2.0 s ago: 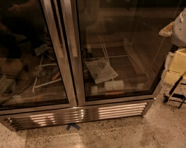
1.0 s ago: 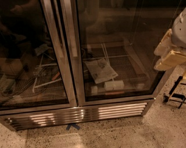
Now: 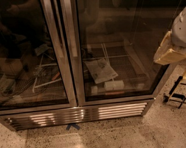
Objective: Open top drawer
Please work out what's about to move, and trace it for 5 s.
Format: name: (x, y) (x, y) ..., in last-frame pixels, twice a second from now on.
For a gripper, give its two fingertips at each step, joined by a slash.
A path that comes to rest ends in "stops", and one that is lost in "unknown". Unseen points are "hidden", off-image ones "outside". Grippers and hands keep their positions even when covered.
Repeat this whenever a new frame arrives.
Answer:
robot gripper: (155, 59)/(155, 62) (151, 57)/(152, 59) (143, 52)/(145, 54) (134, 47)/(136, 50) (123, 42)/(124, 45) (114, 38)/(116, 40) (109, 38)/(110, 40) (92, 38)/(93, 41) (77, 36)/(78, 39) (64, 33)/(64, 36) (55, 29)/(54, 32)

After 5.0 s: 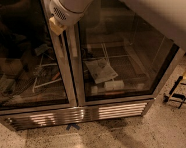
robot gripper: (55, 29)/(54, 32) (55, 28)/(54, 31) (55, 27)/(54, 29) (56, 25)/(54, 27) (57, 25)/(55, 27) (59, 25)/(57, 27) (62, 25)/(61, 27) (61, 24)/(59, 26) (59, 23)/(57, 25) stops

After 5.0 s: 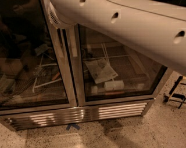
robot gripper: (60, 22)/(58, 24) (62, 23)/(60, 25) (62, 23)/(60, 25) (62, 23)/(60, 25) (68, 20)/(50, 31) (76, 16)/(40, 37) (79, 15)/(43, 38) (96, 14)/(61, 33) (110, 7)/(70, 24) (110, 10)/(70, 26) (113, 17)/(74, 33)

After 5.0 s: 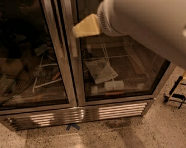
robot gripper: (113, 17)/(74, 33) (128, 20)/(93, 36) (143, 9)/(110, 27) outside outside outside outside outside outside outside outside

